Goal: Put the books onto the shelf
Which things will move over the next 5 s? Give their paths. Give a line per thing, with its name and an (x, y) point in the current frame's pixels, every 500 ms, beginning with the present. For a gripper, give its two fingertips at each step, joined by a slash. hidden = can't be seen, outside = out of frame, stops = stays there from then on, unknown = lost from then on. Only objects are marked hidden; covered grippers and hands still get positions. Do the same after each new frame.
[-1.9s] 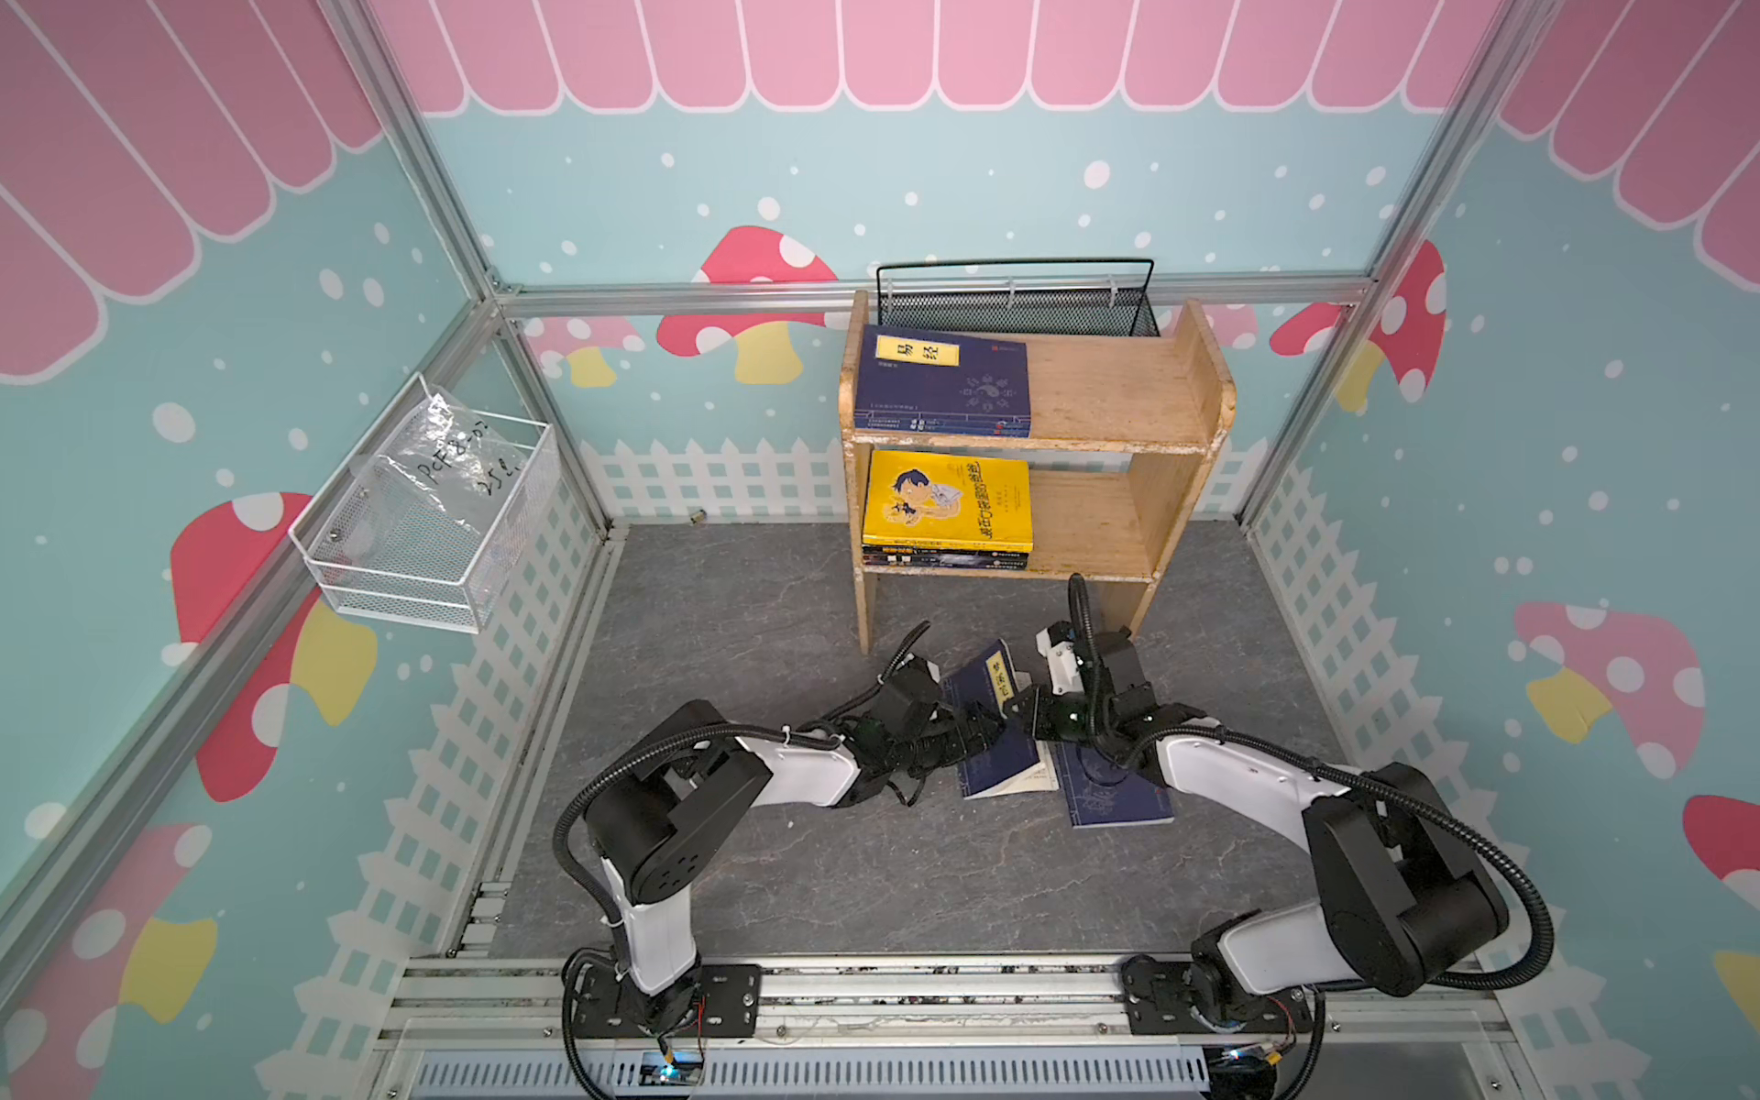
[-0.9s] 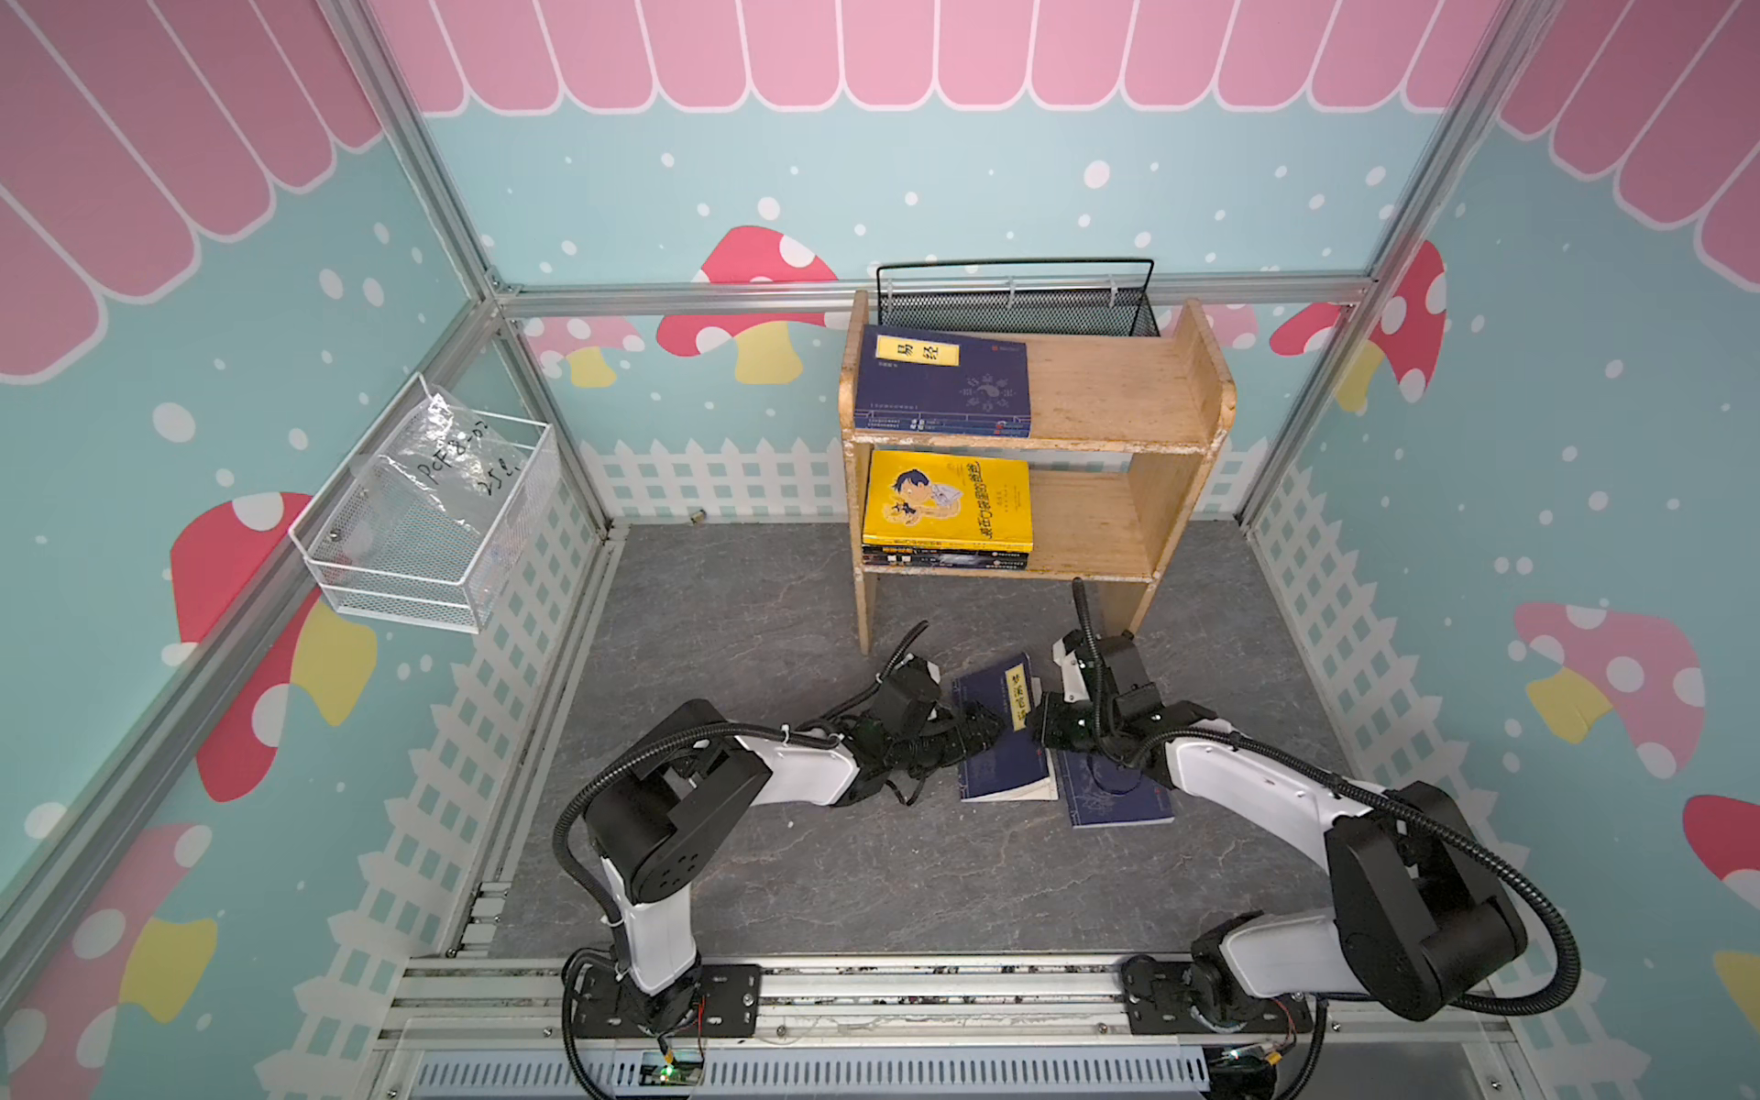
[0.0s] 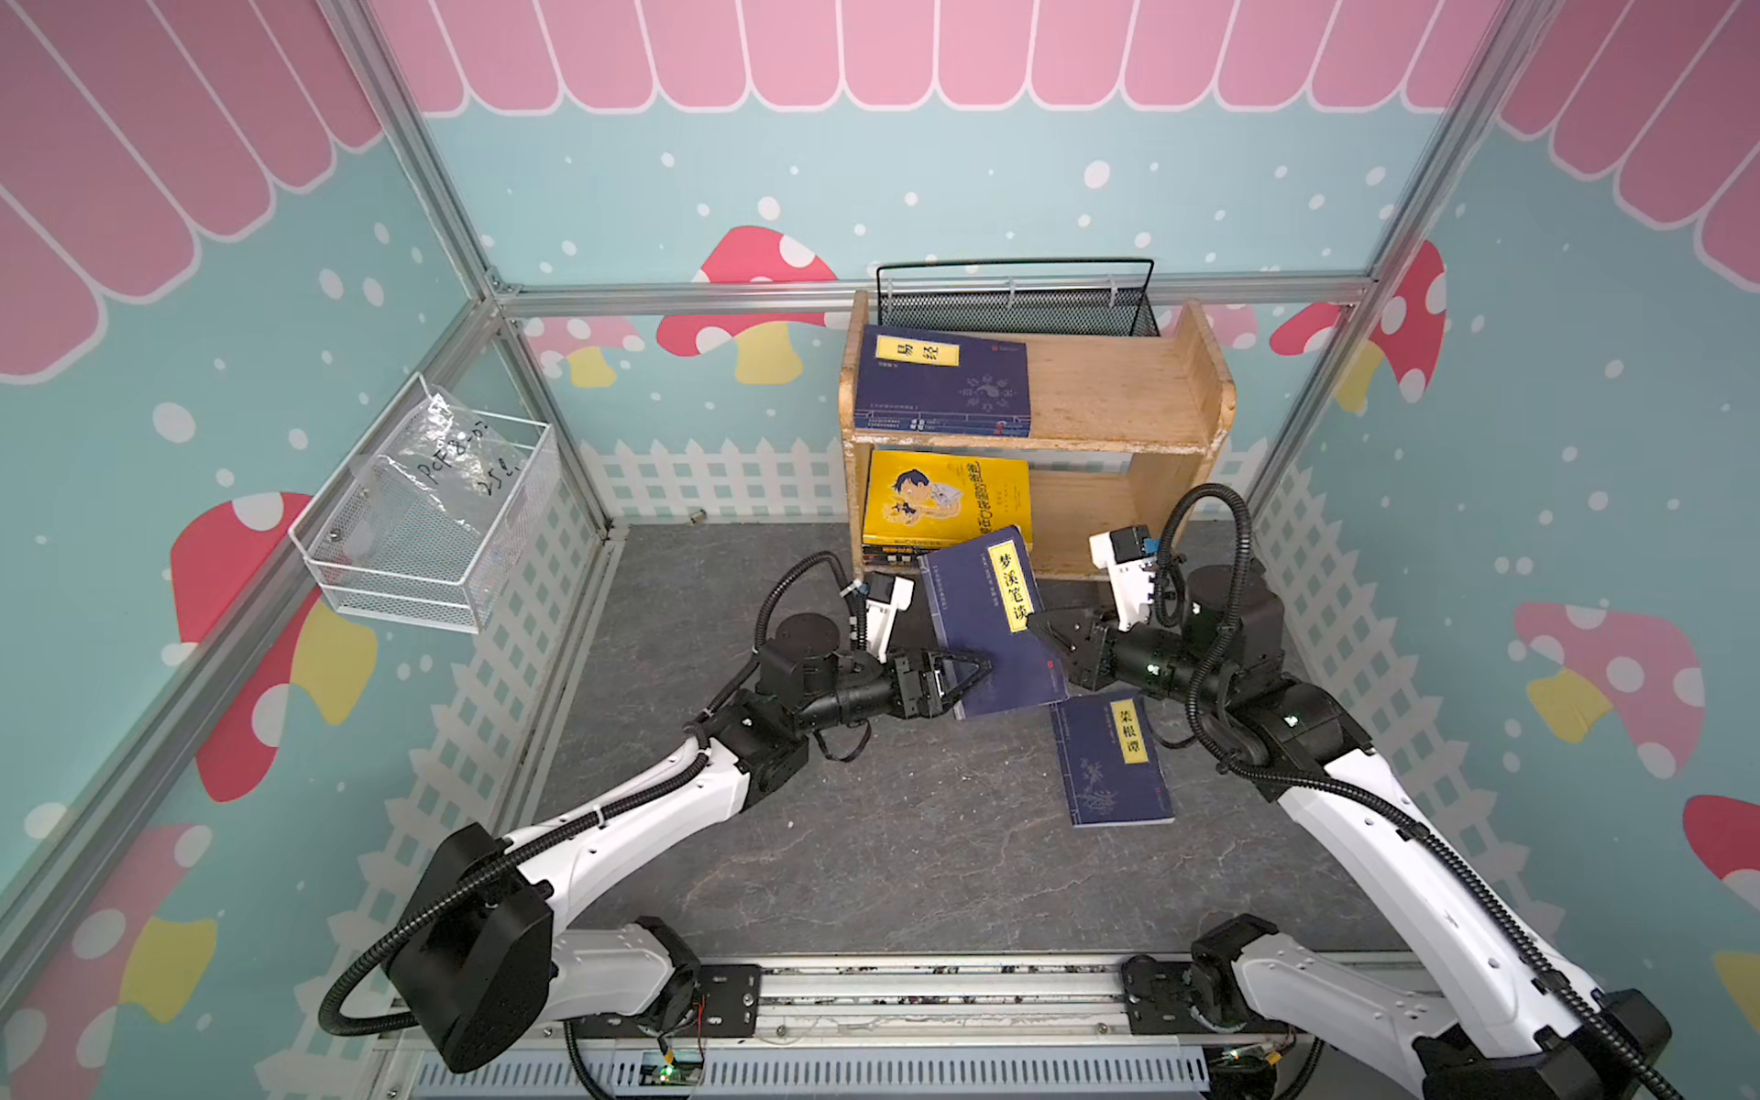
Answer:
dark blue book with yellow label: (990, 624) (982, 635) (968, 621) (960, 543) (952, 464) (949, 401) (970, 390) (981, 378) (976, 385) (932, 330) (938, 308)
robot's left gripper: (954, 663)/(989, 666) (964, 649)/(977, 654) (952, 626)/(955, 628) (904, 520)/(908, 520) (916, 434)/(919, 434) (944, 426)/(947, 426) (905, 427)/(943, 420) (870, 393)/(898, 386) (893, 388)/(894, 387) (865, 345)/(867, 343) (885, 321)/(887, 318)
robot's right gripper: (1030, 619)/(1032, 618) (1022, 627)/(1024, 625) (1014, 604)/(1034, 593) (1019, 603)/(1044, 590) (999, 540)/(1000, 524) (980, 494)/(977, 490) (1006, 473)/(1006, 472) (1035, 470)/(1035, 468) (1030, 469)/(1029, 467) (1062, 413)/(1074, 408) (1074, 383)/(1128, 376)

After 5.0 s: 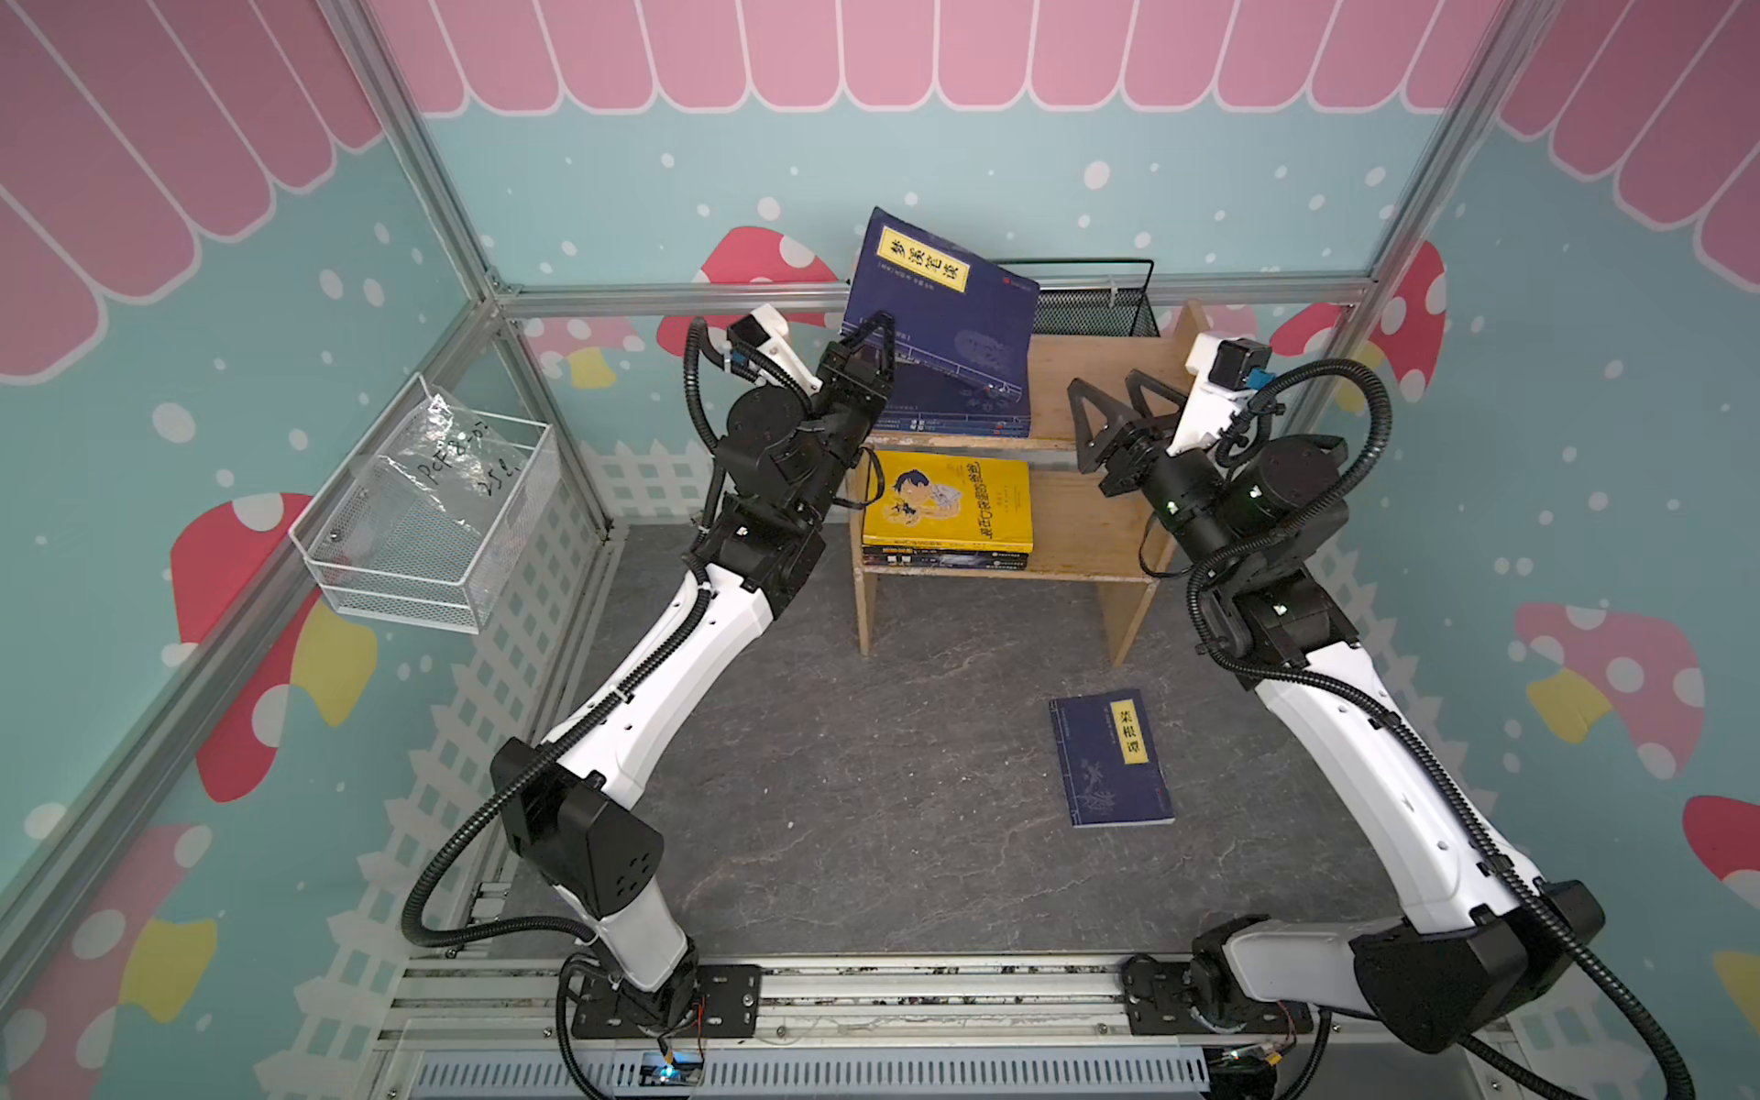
dark blue book with yellow label: (938, 308) (954, 315) (945, 337) (944, 346) (949, 349) (949, 367) (946, 379) stops
robot's left gripper: (885, 321)/(887, 318) (909, 332)/(911, 328) (897, 353)/(899, 350) (891, 357)/(893, 353) (900, 361)/(902, 355) (893, 387)/(912, 350) (870, 405)/(907, 353) (800, 394)/(857, 354) (839, 442)/(893, 450) (841, 431)/(887, 443) (840, 419)/(882, 430)
robot's right gripper: (1075, 383)/(1128, 376) (1050, 380)/(1105, 375) (1025, 376)/(1070, 373) (1011, 375)/(1053, 374) (1017, 368)/(1060, 372) (1024, 366)/(1066, 374) (1020, 367)/(1064, 374) (1013, 399)/(1078, 385) (1001, 443)/(1065, 405) (996, 440)/(1056, 404) (992, 444)/(1043, 412)

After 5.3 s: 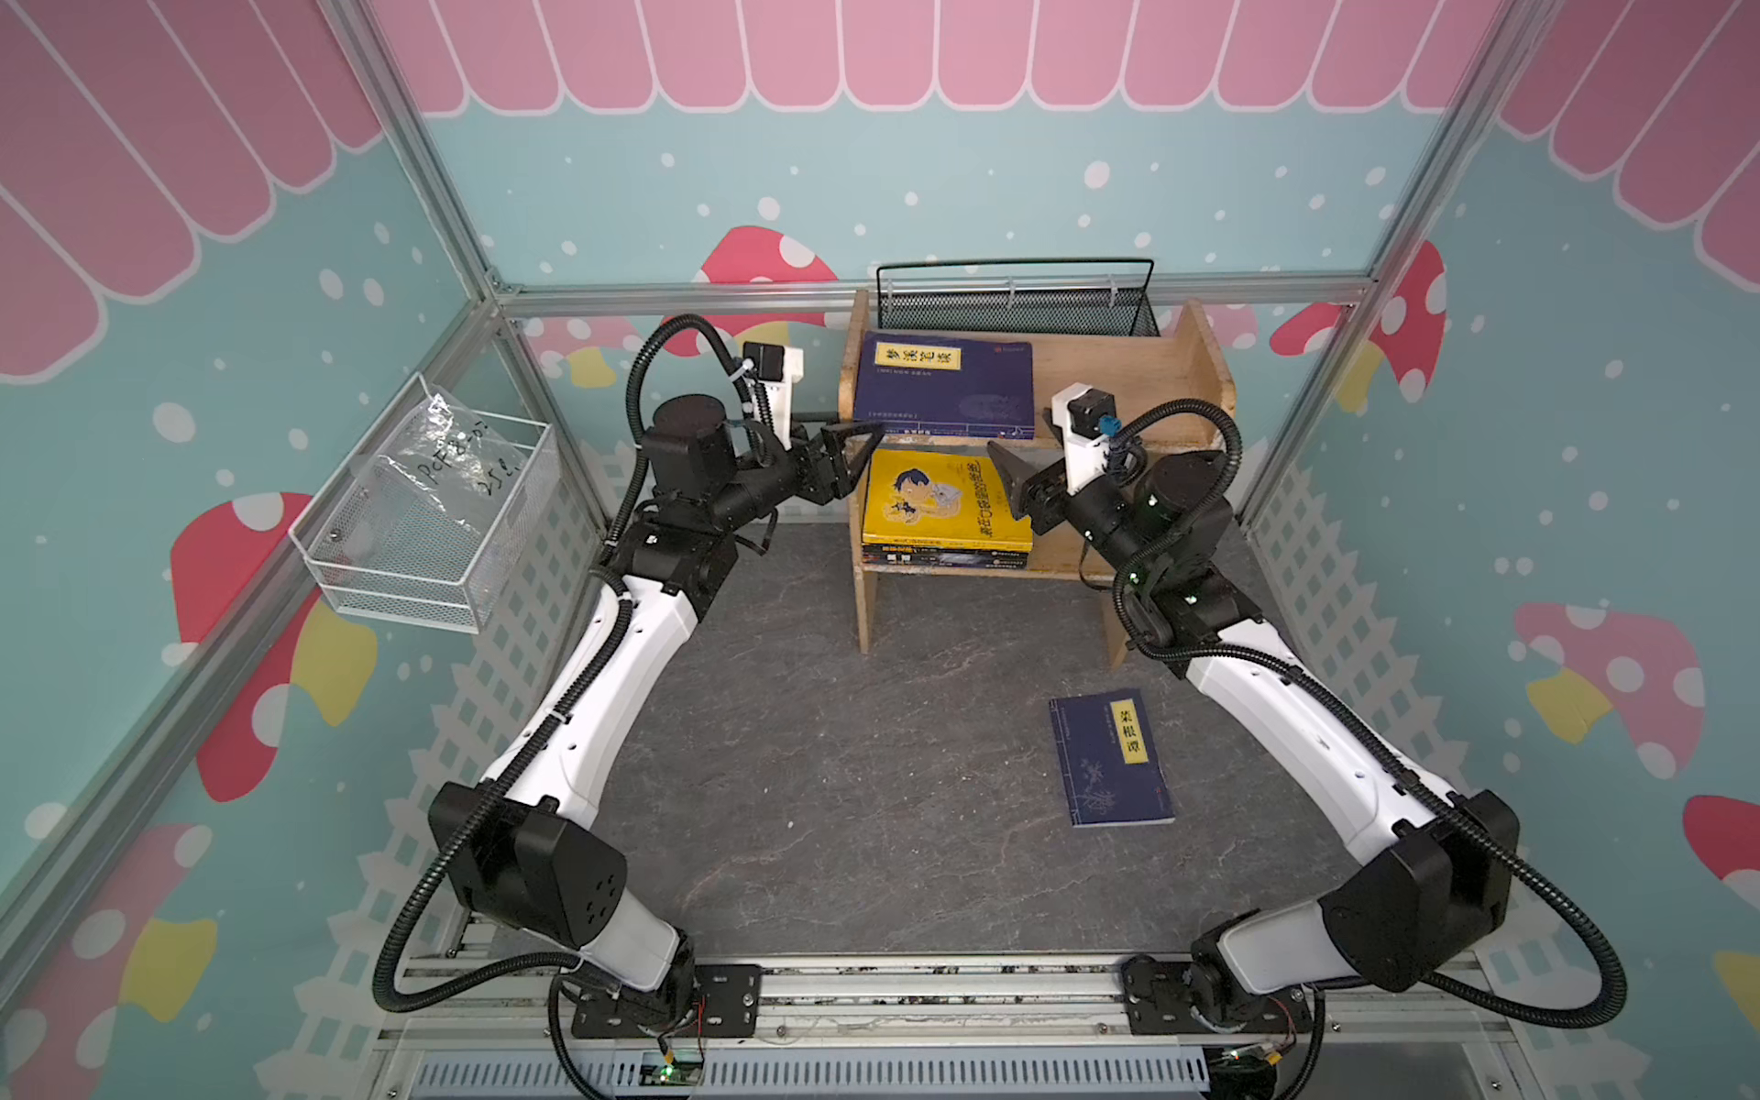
robot's left gripper: (840, 418)/(880, 429) (841, 419)/(880, 432) (841, 418)/(874, 428) (842, 412)/(874, 420) (842, 408)/(874, 416) (820, 448)/(871, 462) (817, 493)/(874, 513) (801, 498)/(861, 517) stops
robot's right gripper: (990, 444)/(1043, 413) (988, 442)/(1042, 411) (990, 438)/(1037, 413) (992, 424)/(1036, 403) (993, 421)/(1037, 400) (1013, 448)/(1074, 420) (1024, 445)/(1083, 419) (1011, 428)/(1057, 408) (1021, 420)/(1061, 403) (1009, 425)/(1046, 405) (1002, 428)/(1032, 410)

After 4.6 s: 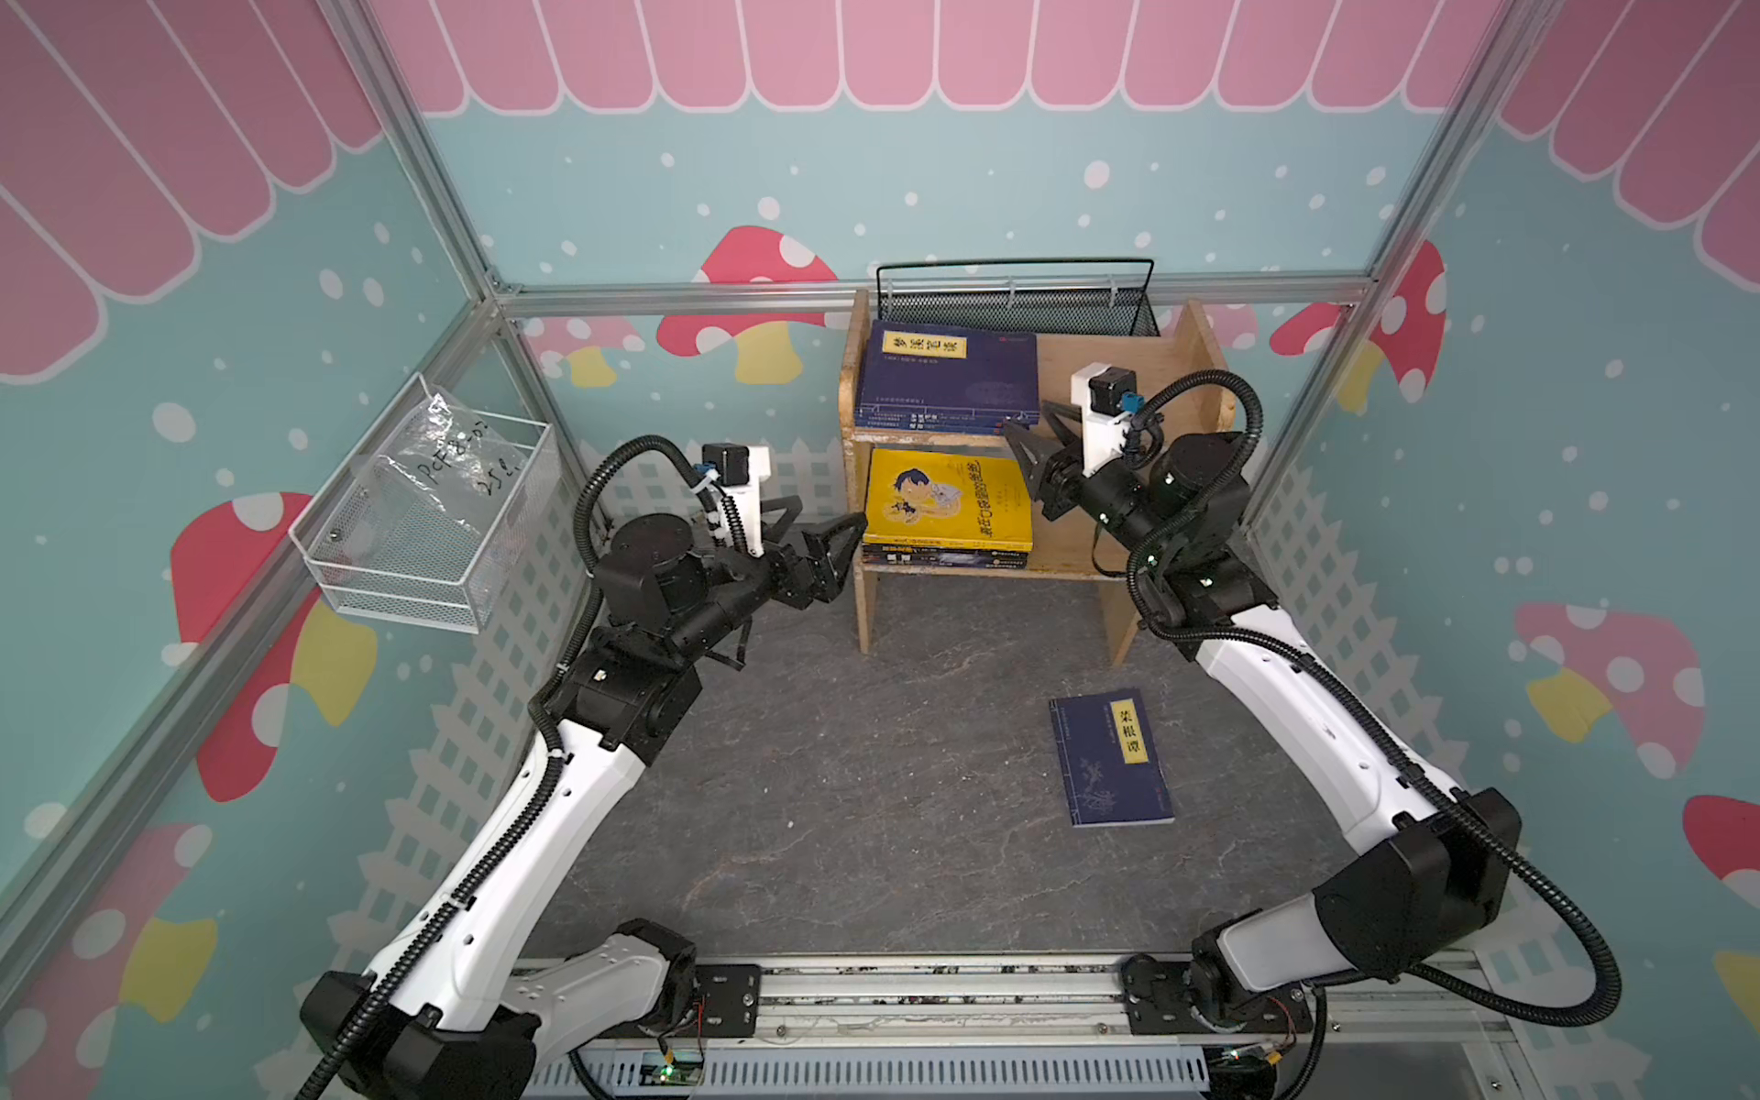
dark blue book with yellow label: (1111, 756) (1111, 756) (1111, 756) (1111, 756) (1111, 756) (1111, 756) (1111, 756) (1105, 756) (1063, 759) (1021, 762) (985, 764)
robot's left gripper: (802, 502)/(862, 519) (800, 504)/(862, 520) (803, 505)/(863, 521) (802, 506)/(863, 521) (806, 532)/(866, 547) (902, 668)/(958, 675) (942, 729)/(998, 726) (973, 725)/(1028, 721) (953, 744)/(1009, 730) (934, 760)/(991, 740) (938, 748)/(982, 721)
robot's right gripper: (1007, 426)/(1042, 406) (1004, 425)/(1032, 409) (1006, 417)/(1032, 403) (1003, 418)/(1034, 401) (1051, 447)/(1117, 420) (1102, 626)/(1181, 625) (1123, 721)/(1190, 742) (1099, 735)/(1146, 751) (1032, 752)/(1066, 762) (1015, 755)/(1043, 764) (999, 746)/(1015, 751)

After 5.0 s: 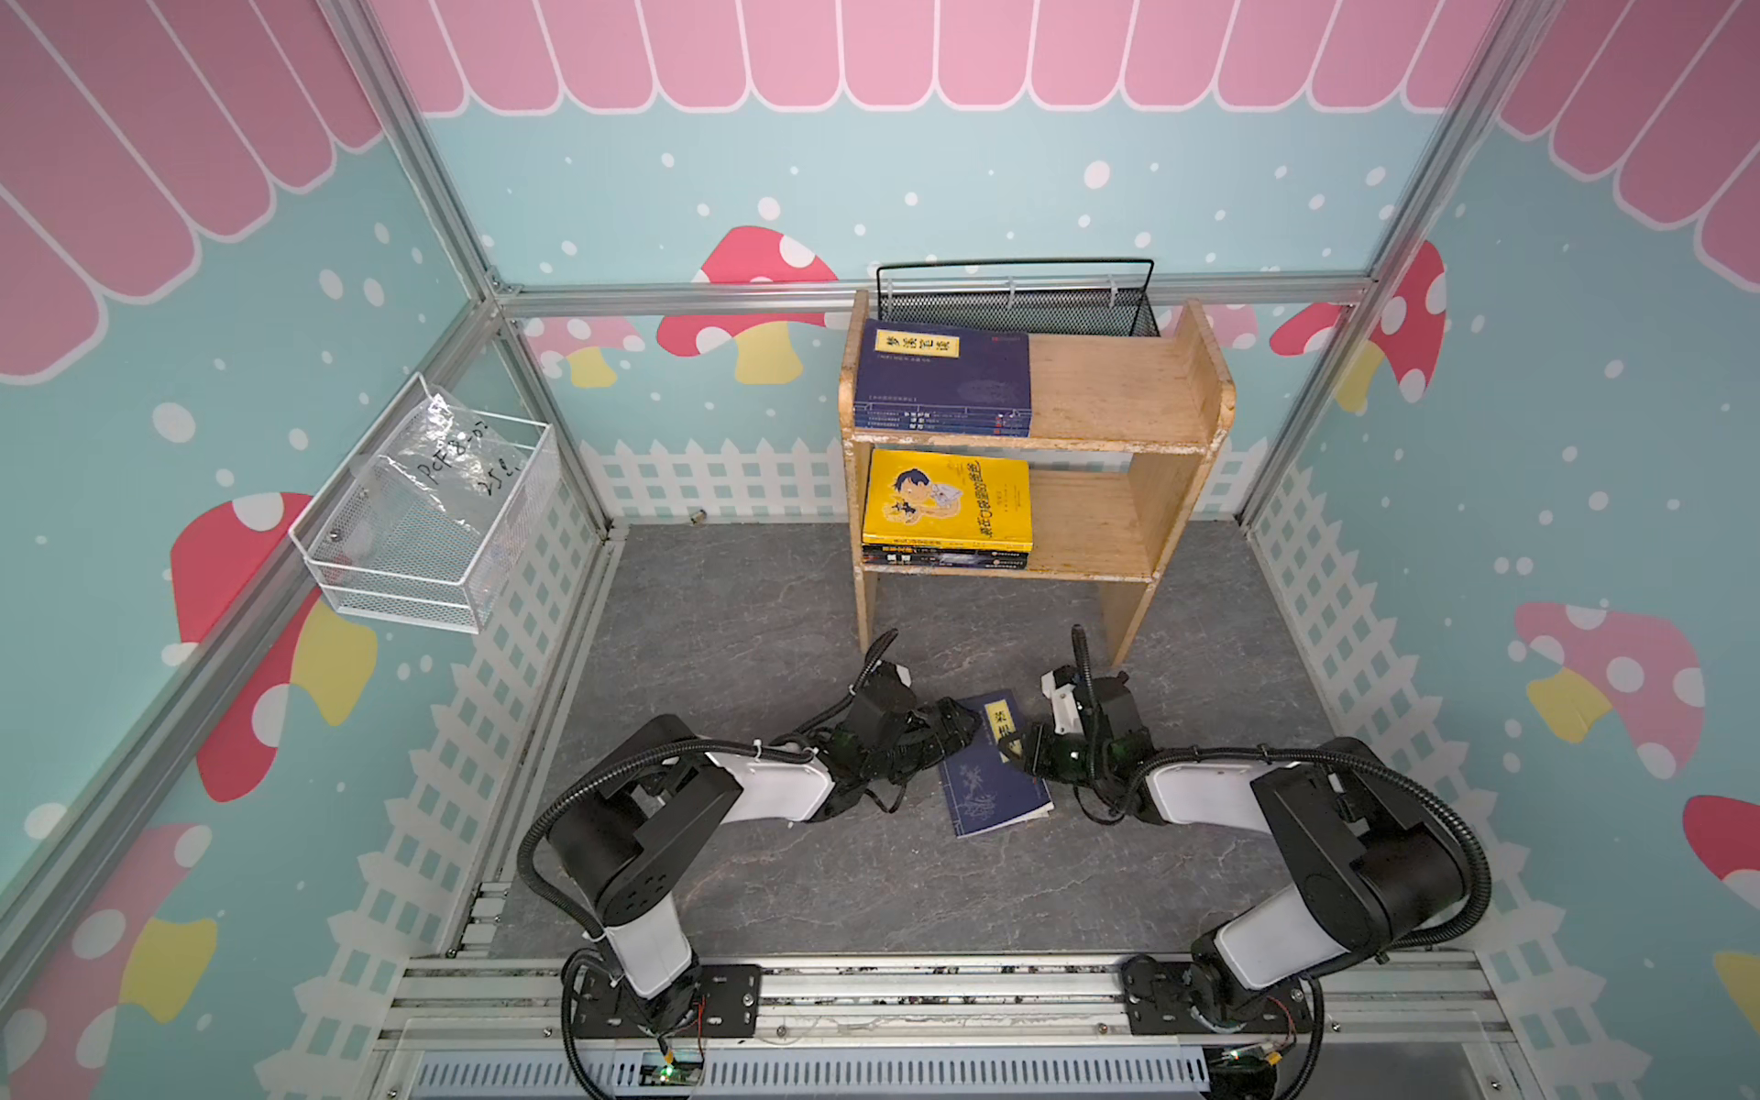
dark blue book with yellow label: (985, 764) (894, 756) (894, 756) (894, 756) (899, 748) (897, 745) (897, 748) (906, 764) (909, 762) (910, 756) (916, 732)
robot's left gripper: (938, 748)/(982, 721) (965, 725)/(1000, 699) (871, 728)/(925, 704) (846, 767)/(903, 743) (858, 761)/(912, 736) (856, 760)/(908, 732) (856, 759)/(908, 731) (862, 760)/(912, 732) (865, 760)/(914, 732) (864, 760)/(914, 732) (846, 733)/(895, 705)
robot's right gripper: (999, 746)/(1015, 751) (991, 758)/(1003, 761) (958, 742)/(984, 747) (924, 753)/(949, 755) (918, 754)/(934, 756) (909, 742)/(930, 745) (910, 748)/(929, 755) (928, 771)/(946, 786) (931, 756)/(939, 770) (935, 756)/(939, 759) (939, 748)/(941, 749)

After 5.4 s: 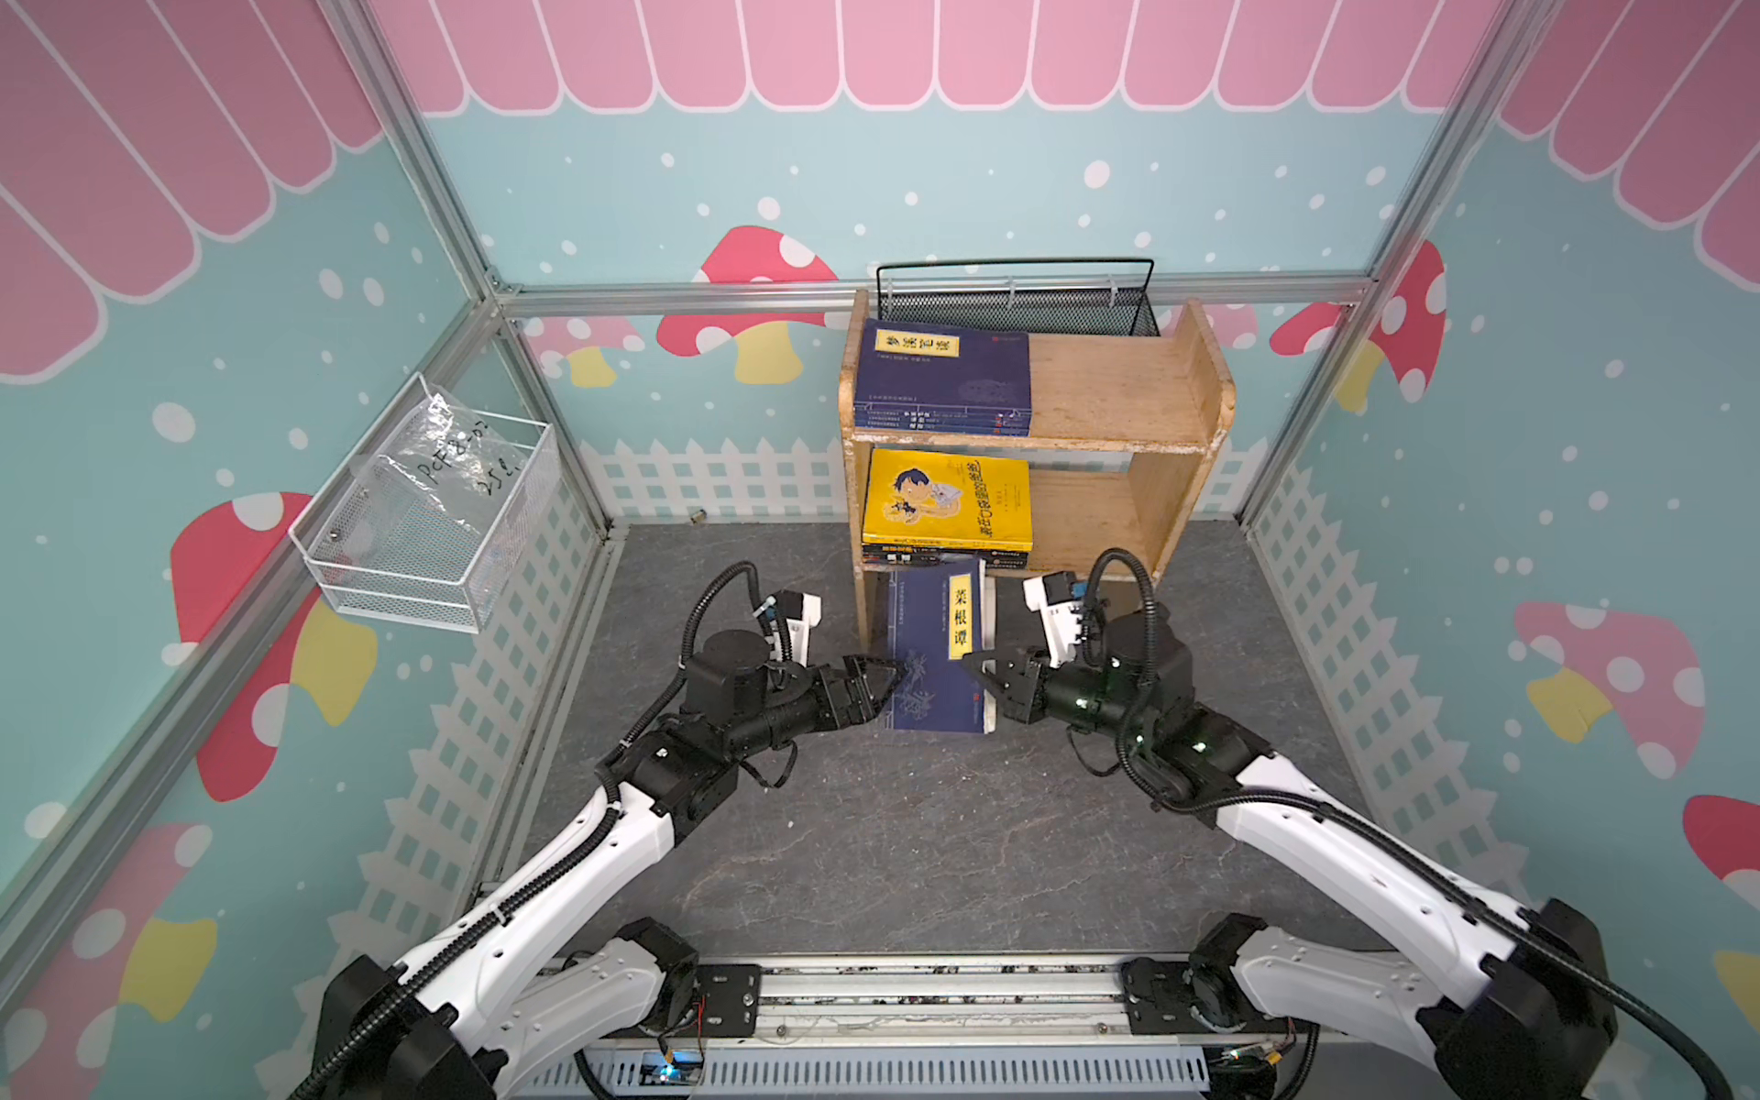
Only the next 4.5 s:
dark blue book with yellow label: (941, 646) (951, 619) (926, 523) (900, 428) (883, 351) (910, 348) (975, 342) (1009, 357) (1007, 375) (976, 344)
robot's left gripper: (857, 678)/(904, 669) (926, 620)/(946, 634) (911, 601)/(916, 607) (870, 510)/(874, 511) (878, 362)/(880, 360) (887, 359)/(889, 357) (854, 366)/(871, 347) (858, 348)/(875, 337) (897, 393)/(904, 386) (890, 380)/(891, 378)
robot's right gripper: (964, 660)/(966, 660) (993, 636)/(995, 634) (972, 608)/(974, 606) (1008, 518)/(1050, 497) (961, 470)/(983, 453) (943, 436)/(942, 431) (1007, 419)/(1007, 418) (1049, 442)/(1048, 441) (1053, 450)/(1052, 449) (1055, 429)/(1053, 428)

